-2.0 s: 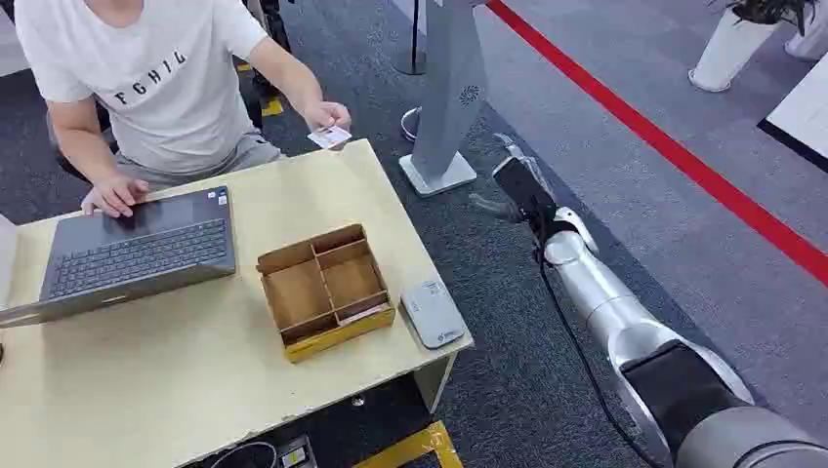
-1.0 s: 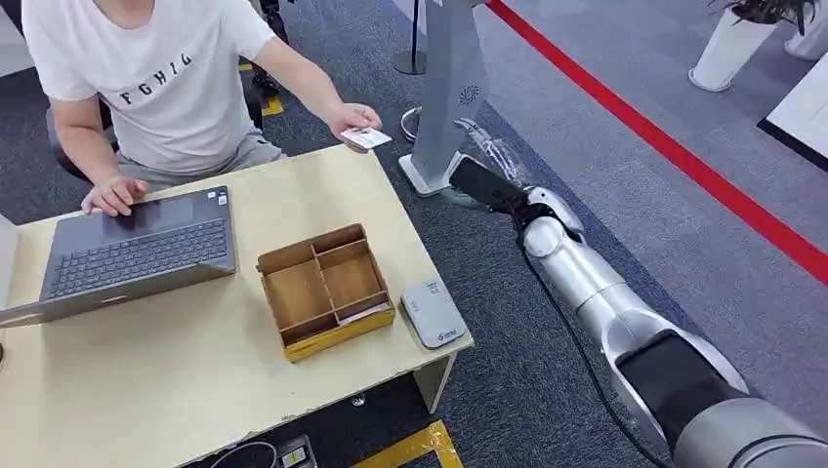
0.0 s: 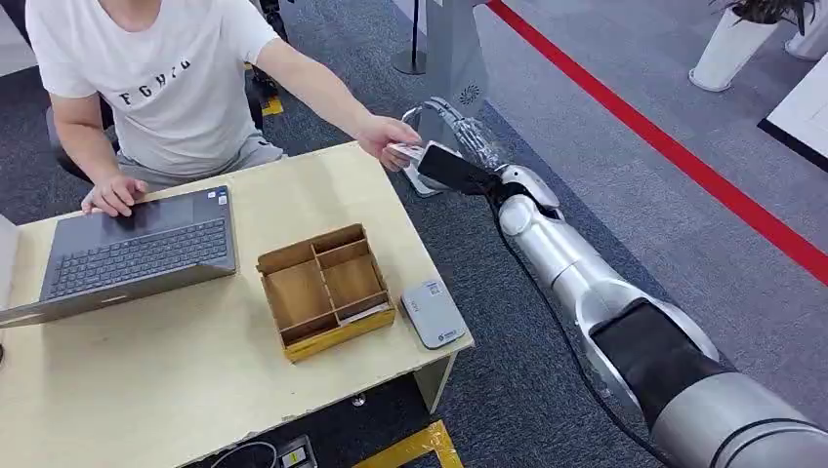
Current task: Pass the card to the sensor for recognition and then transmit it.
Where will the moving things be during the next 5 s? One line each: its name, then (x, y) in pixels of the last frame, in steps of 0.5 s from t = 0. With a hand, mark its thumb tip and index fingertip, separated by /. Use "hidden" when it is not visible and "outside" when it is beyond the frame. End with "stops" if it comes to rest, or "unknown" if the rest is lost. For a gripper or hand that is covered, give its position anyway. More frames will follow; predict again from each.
white ID card: (410, 153) (415, 160) hidden hidden hidden (442, 212) (444, 243) (443, 263) (442, 280) (441, 292) (443, 298)
robot hand: (417, 178)/(404, 119) (413, 176)/(402, 124) (413, 171)/(409, 146) (421, 184)/(419, 164) (432, 200)/(429, 182) (442, 216)/(440, 200) (442, 246)/(442, 231) (442, 265)/(441, 249) (441, 280)/(439, 264) (442, 293)/(439, 277) (443, 300)/(440, 284)
human hand on the right: (417, 138)/(408, 154) (417, 149)/(408, 163) (410, 152)/(403, 167) (384, 164)/(382, 178) (352, 179)/(357, 190) (321, 194)/(333, 202) stops

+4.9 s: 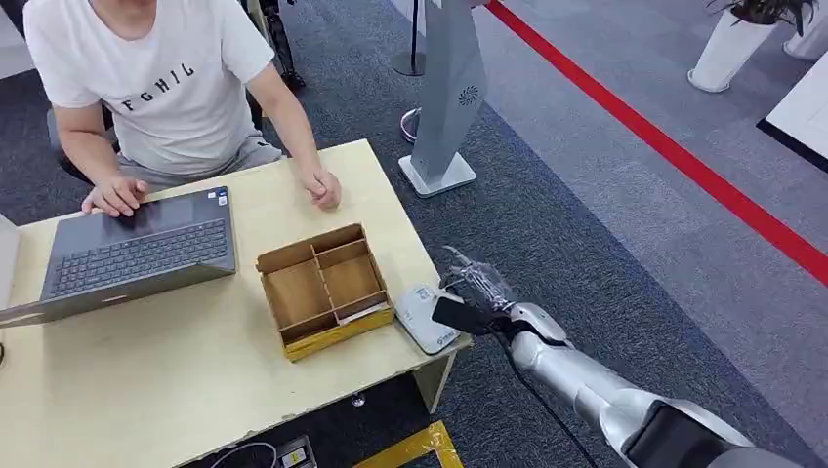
white ID card: (444, 299) (440, 296) (444, 257) (448, 274) (444, 306) (437, 325) (439, 306) (444, 299) (450, 306) (450, 308) (458, 288)
robot hand: (444, 300)/(441, 284) (440, 298)/(437, 282) (444, 259)/(441, 244) (447, 275)/(442, 261) (441, 309)/(433, 295) (433, 328)/(423, 315) (436, 310)/(427, 296) (443, 302)/(437, 288) (450, 310)/(446, 296) (450, 312)/(446, 298) (458, 292)/(453, 277)

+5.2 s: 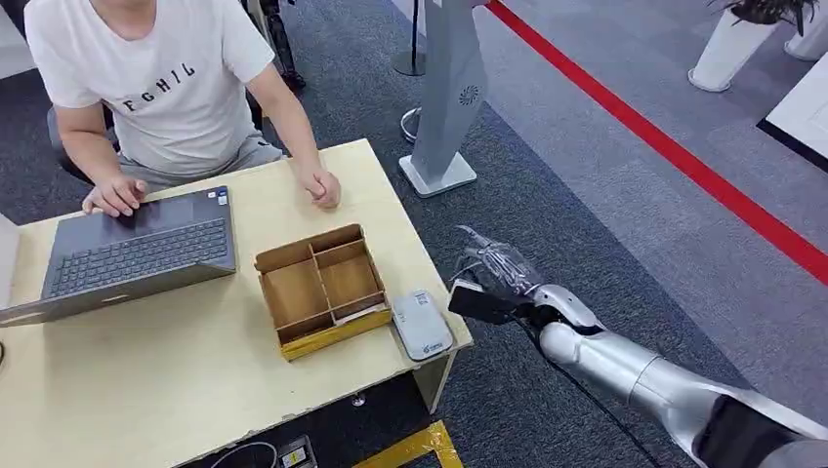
white ID card: (461, 281) (450, 307) (436, 325) (436, 331) (436, 332) (437, 327) (423, 273) (398, 187) (321, 140) (291, 143) (277, 155)
robot hand: (461, 284)/(455, 269) (448, 310)/(442, 296) (433, 326)/(424, 313) (435, 333)/(427, 320) (436, 336)/(429, 323) (437, 333)/(430, 320) (425, 281)/(416, 268) (404, 198)/(392, 186) (328, 145)/(316, 131) (313, 129)/(292, 110) (316, 119)/(284, 96)
human hand on the right: (321, 194)/(333, 202) (321, 194)/(333, 202) (321, 194)/(333, 202) (321, 194)/(333, 202) (321, 194)/(333, 202) (321, 194)/(333, 202) (319, 180)/(335, 197) (315, 157)/(339, 189) (282, 132)/(303, 149) (269, 138)/(284, 150) (261, 152)/(272, 163)

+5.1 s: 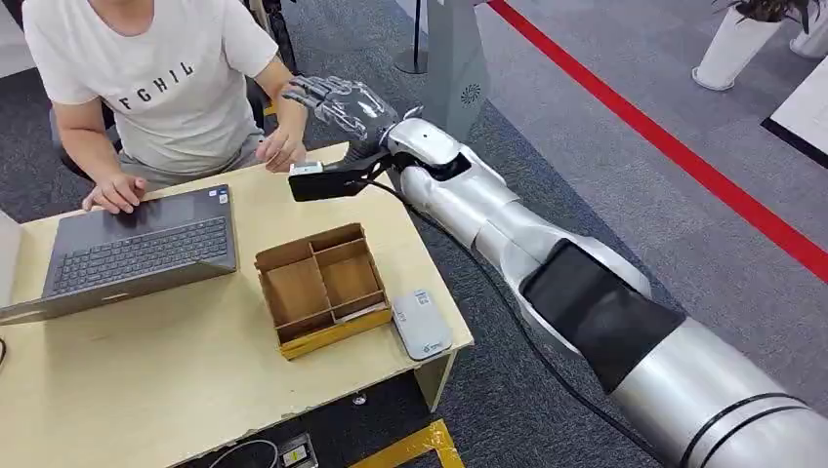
white ID card: (274, 158) (274, 198) (278, 203) stops
robot hand: (317, 118)/(282, 93) (384, 151)/(364, 98) (418, 197)/(406, 133) (386, 286)/(395, 195) (357, 323)/(352, 232) (334, 343)/(307, 260) (327, 347)/(295, 275) (341, 339)/(310, 266) (351, 336)/(322, 267) (349, 340)/(318, 273) (350, 342)/(320, 276)
human hand on the left: (145, 185)/(131, 211) (146, 184)/(131, 209) (144, 184)/(129, 207) (85, 13)/(62, 0) (84, 11)/(63, 0) (88, 13)/(67, 0) (91, 15)/(70, 0) stops
human hand on the right: (260, 155)/(269, 165) (272, 189)/(283, 195) (272, 193)/(283, 203) stops

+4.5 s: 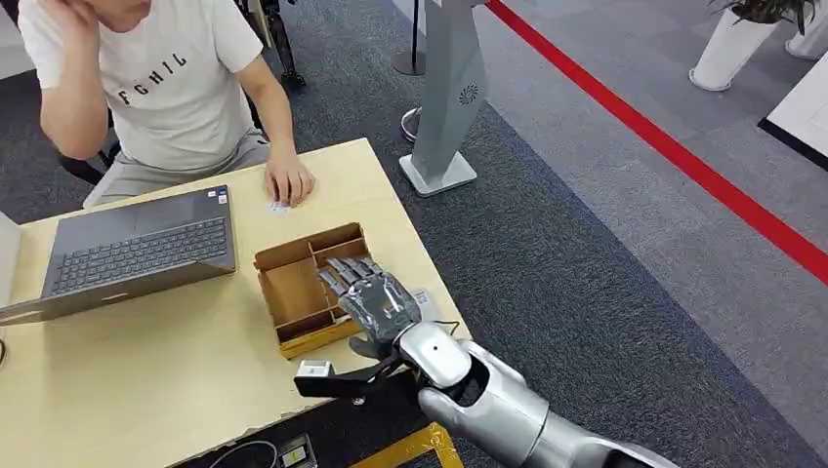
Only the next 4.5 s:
brown card: (360, 313) (360, 313) (360, 313) (359, 314) (354, 316) (344, 285) (316, 211) (286, 146) (282, 120) (287, 121)
robot hand: (349, 340)/(318, 273) (350, 342)/(320, 276) (351, 341)/(323, 282) (355, 329)/(336, 294) (358, 324)/(348, 308) (349, 284)/(336, 263) (322, 203)/(304, 177) (292, 139)/(269, 110) (288, 117)/(264, 85) (303, 125)/(273, 78)
human hand on the left: (94, 21)/(71, 0) (94, 18)/(66, 0) (93, 15)/(61, 0) (91, 12)/(54, 0) (91, 13)/(55, 0) (96, 38)/(69, 24) (116, 133)/(99, 131) (133, 185)/(117, 196) (138, 185)/(122, 200) (138, 185)/(123, 199)
human hand on the right: (273, 194)/(285, 204) (273, 194)/(285, 204) (273, 194)/(285, 204) (273, 194)/(285, 204) (273, 194)/(285, 204) (273, 194)/(285, 203) (271, 192)/(282, 200) (251, 156)/(272, 165) (254, 120)/(279, 134) (276, 118)/(287, 136)

